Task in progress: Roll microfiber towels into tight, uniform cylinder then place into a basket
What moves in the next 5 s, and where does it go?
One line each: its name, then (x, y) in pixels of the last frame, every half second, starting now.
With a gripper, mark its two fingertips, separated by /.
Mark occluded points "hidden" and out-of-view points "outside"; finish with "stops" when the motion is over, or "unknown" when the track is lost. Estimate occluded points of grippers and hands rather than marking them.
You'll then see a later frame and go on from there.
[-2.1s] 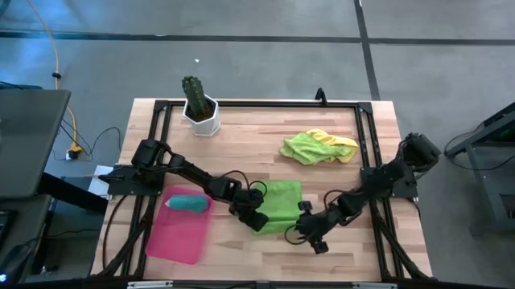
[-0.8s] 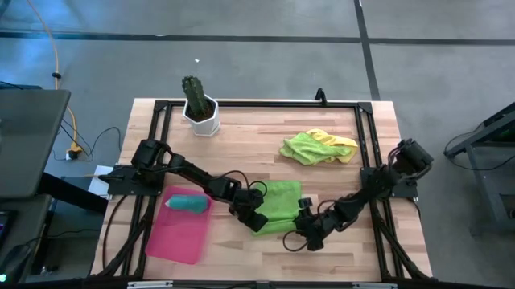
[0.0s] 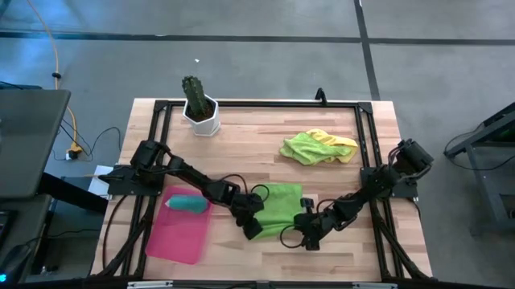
green microfiber towel: (277, 210) (278, 209) (280, 208) (282, 207) (280, 212) (275, 220) (272, 226) (272, 226) (270, 222) stops
robot's left gripper: (258, 228)/(258, 229) (260, 225)/(260, 230) (257, 210)/(255, 218) (265, 221)/(263, 230) (262, 221)/(261, 229) (256, 242)/(256, 245) (256, 250)/(256, 250) stops
robot's right gripper: (296, 229)/(296, 228) (296, 229)/(296, 229) (296, 229)/(296, 229) (295, 228)/(295, 228) (294, 228)/(294, 228) (294, 231)/(294, 231) (295, 246)/(295, 246) (293, 239)/(293, 238) (292, 235)/(292, 228) (296, 241)/(292, 233) (288, 236)/(286, 228)

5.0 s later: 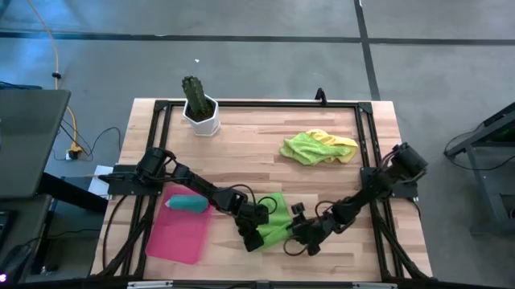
robot's left gripper: (255, 247)/(255, 247) (257, 248)/(257, 249) (256, 244)/(256, 249) (253, 226)/(252, 233) (256, 232)/(255, 241) (254, 230)/(253, 239) (250, 241)/(250, 246) (249, 250)/(249, 250) stops
robot's right gripper: (288, 236)/(286, 228) (287, 234)/(286, 228) (289, 233)/(289, 232) (290, 234)/(290, 234) (289, 234)/(289, 234) (289, 234)/(289, 234) (289, 236)/(289, 235) (288, 243)/(288, 242) (286, 238)/(286, 237) stops

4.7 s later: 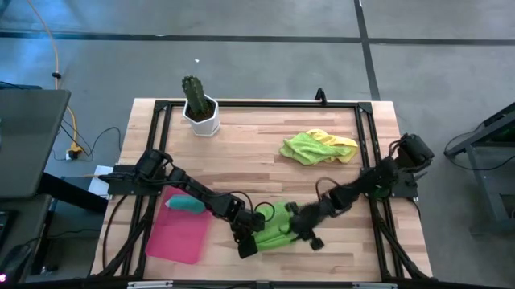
robot's left gripper: (248, 250)/(248, 251) (248, 251)/(248, 252) (248, 251)/(249, 252) (247, 254)/(247, 255) (244, 259)/(245, 260) (245, 258)/(245, 259) (245, 253)/(245, 254) (246, 249)/(247, 255) (253, 243)/(251, 251) (252, 244)/(249, 255) (248, 239)/(245, 250)
robot's right gripper: (290, 242)/(286, 236) (293, 246)/(290, 240) (292, 246)/(289, 240) (293, 249)/(292, 248) (289, 252)/(289, 252) (289, 244)/(289, 244) stops

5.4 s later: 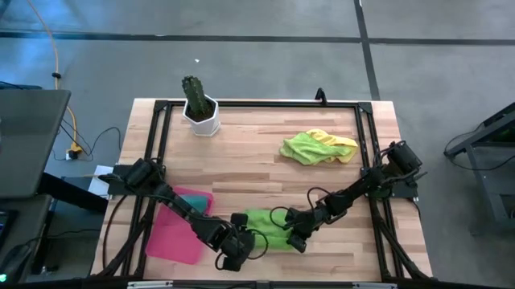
green microfiber towel: (268, 229) (268, 233) (267, 232) (265, 231) (264, 230) (263, 230) (263, 230) (262, 230) (262, 231) (262, 237) (262, 232)
robot's left gripper: (248, 238)/(246, 248) (243, 254)/(243, 257) (243, 260)/(243, 261) (238, 249)/(238, 249) (237, 249)/(237, 249) (237, 248)/(237, 249) (237, 249)/(237, 249) (236, 250)/(236, 251) (237, 251)/(237, 252) (240, 255)/(240, 257) (240, 235)/(240, 241)
robot's right gripper: (288, 241)/(288, 240) (285, 241)/(285, 241) (285, 241)/(285, 241) (284, 241)/(284, 240) (290, 246)/(285, 238) (284, 251)/(279, 243) (277, 249)/(272, 241) (277, 242)/(273, 233) (277, 238)/(276, 236) (282, 250)/(282, 250) (281, 249)/(281, 249)

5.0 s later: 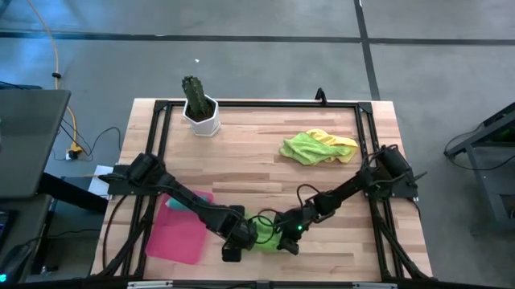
robot's left gripper: (240, 235)/(240, 241) (247, 237)/(244, 244) (242, 238)/(240, 246) (250, 227)/(247, 240) (243, 244)/(242, 247) (241, 252)/(241, 254) (242, 253)/(242, 255) (245, 251)/(245, 252) stops

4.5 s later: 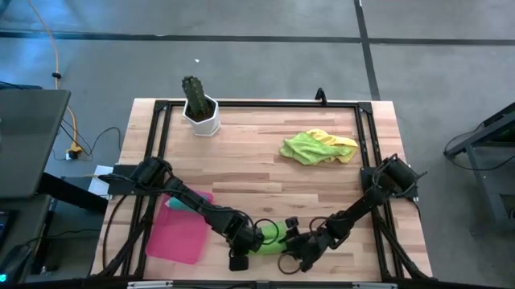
green microfiber towel: (268, 238) (267, 238) (265, 237) (266, 236) (268, 236) (270, 236) (271, 236) (272, 239) (272, 245) stops
robot's left gripper: (245, 251)/(245, 253) (245, 249)/(245, 254) (242, 235)/(240, 243) (238, 229)/(238, 237) (245, 229)/(243, 237) (255, 231)/(252, 238) (254, 226)/(250, 233) (245, 243)/(243, 248) (243, 258)/(243, 259) (241, 264)/(241, 264) (248, 256)/(248, 256)
robot's right gripper: (281, 251)/(279, 242) (283, 246)/(283, 245) (283, 246)/(283, 246) (283, 246)/(283, 246) (285, 252)/(285, 252) (284, 253)/(284, 253) (285, 253)/(285, 253) (283, 250)/(283, 250) (283, 244)/(283, 240) (290, 253)/(285, 244) (290, 260)/(285, 251)

